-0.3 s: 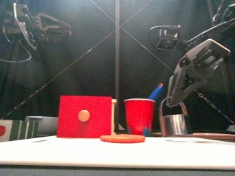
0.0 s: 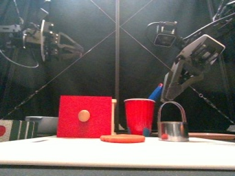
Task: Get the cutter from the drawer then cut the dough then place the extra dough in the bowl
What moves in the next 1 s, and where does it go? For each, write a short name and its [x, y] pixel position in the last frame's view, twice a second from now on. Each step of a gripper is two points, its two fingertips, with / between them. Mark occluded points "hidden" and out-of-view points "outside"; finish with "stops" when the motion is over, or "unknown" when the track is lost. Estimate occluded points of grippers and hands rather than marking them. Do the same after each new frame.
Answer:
left gripper: [81, 56]/[83, 50] [84, 82]/[87, 79] [95, 107]/[98, 105]
right gripper: [165, 102]/[162, 101] [122, 91]/[119, 89] [102, 109]/[98, 108]

